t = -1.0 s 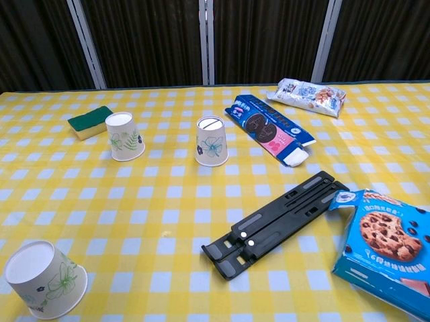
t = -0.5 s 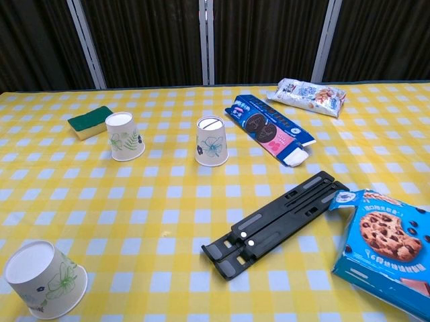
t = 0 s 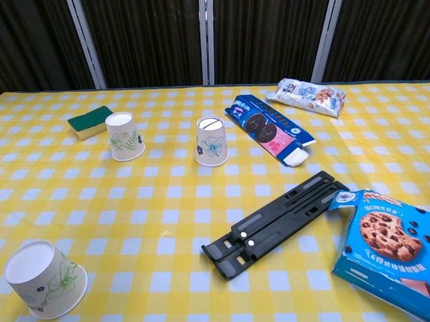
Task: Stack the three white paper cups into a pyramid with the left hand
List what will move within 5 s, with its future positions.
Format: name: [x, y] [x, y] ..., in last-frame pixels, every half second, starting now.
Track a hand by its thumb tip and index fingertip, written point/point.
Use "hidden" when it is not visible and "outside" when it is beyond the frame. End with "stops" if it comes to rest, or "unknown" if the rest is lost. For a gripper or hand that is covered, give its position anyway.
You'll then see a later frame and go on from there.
white paper cup with green flower print: [47, 280] [47, 280] [47, 280] [47, 280] [47, 280] [53, 276] [53, 252] [92, 186] [147, 142] [166, 134] [176, 139]
left robot hand: outside outside outside [0, 235]/[21, 172] [0, 276]/[63, 213] [19, 278]/[66, 238] [20, 254]/[64, 215] [66, 186]/[100, 152] [130, 139]/[153, 112] [155, 130]/[173, 107] [165, 134]/[185, 107]

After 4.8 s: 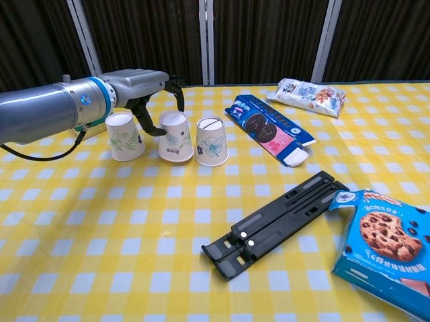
white paper cup with green fern print: [125, 137] [125, 137] [125, 137] [125, 137] [126, 131] [127, 120] [147, 90] [171, 94] [183, 102] [186, 105] [190, 103]
left robot hand: [165, 132]/[181, 111] [166, 137]/[191, 101] [134, 126]/[160, 80] [99, 128]/[120, 100] [107, 126]/[126, 101] [114, 116]/[130, 95] [132, 86]/[149, 61] [157, 89]/[175, 63] [169, 97]/[187, 72] [172, 101]/[192, 71] [157, 100]/[183, 45]

